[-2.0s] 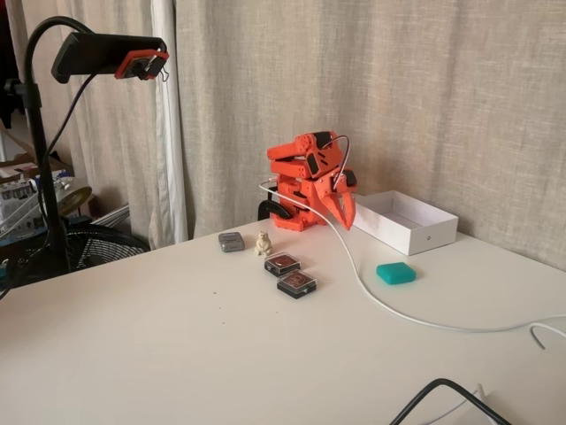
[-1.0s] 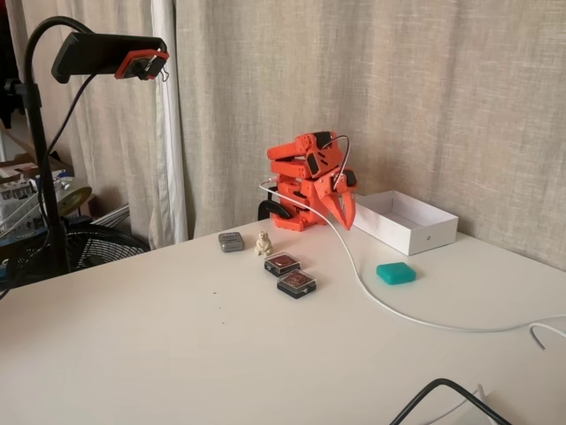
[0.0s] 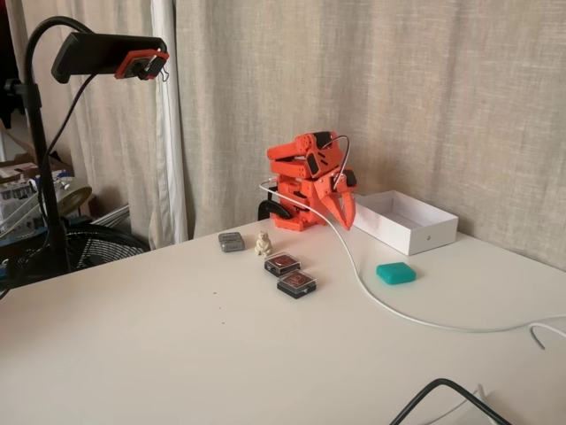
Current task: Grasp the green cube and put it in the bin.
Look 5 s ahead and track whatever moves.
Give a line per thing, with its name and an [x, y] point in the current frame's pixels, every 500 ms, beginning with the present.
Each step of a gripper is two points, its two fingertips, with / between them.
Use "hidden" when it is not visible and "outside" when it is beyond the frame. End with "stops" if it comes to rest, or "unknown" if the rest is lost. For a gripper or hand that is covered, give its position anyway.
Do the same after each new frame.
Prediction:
teal green block: [396, 273] [396, 273] [396, 273] [396, 273] [396, 273] [396, 273] [392, 272] [387, 270] [389, 263] [408, 228] [431, 191]
gripper: [349, 229]/[349, 229] [376, 208]/[398, 184] [395, 147]/[430, 113] [369, 246]/[408, 260] [368, 262]/[406, 279] [374, 269]/[413, 287] [371, 269]/[400, 283] [372, 272]/[389, 280] [372, 270]/[389, 277] [404, 240]/[423, 239] [418, 193]/[433, 183]

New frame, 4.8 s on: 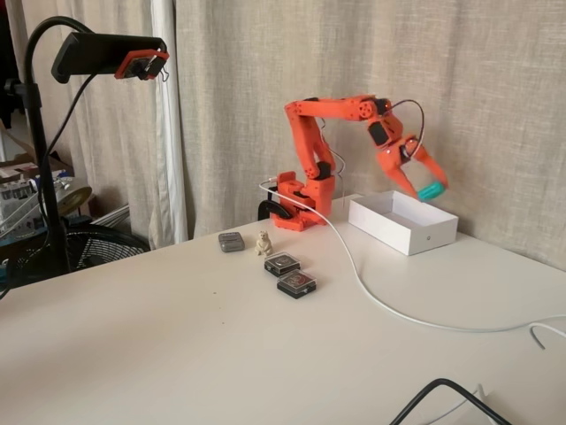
gripper: [424, 200]/[441, 191] [402, 203]/[423, 192] [414, 197]/[448, 171] [403, 194]/[420, 170] [366, 211]/[382, 195] [358, 228]/[374, 216] [355, 228]/[355, 228] stops

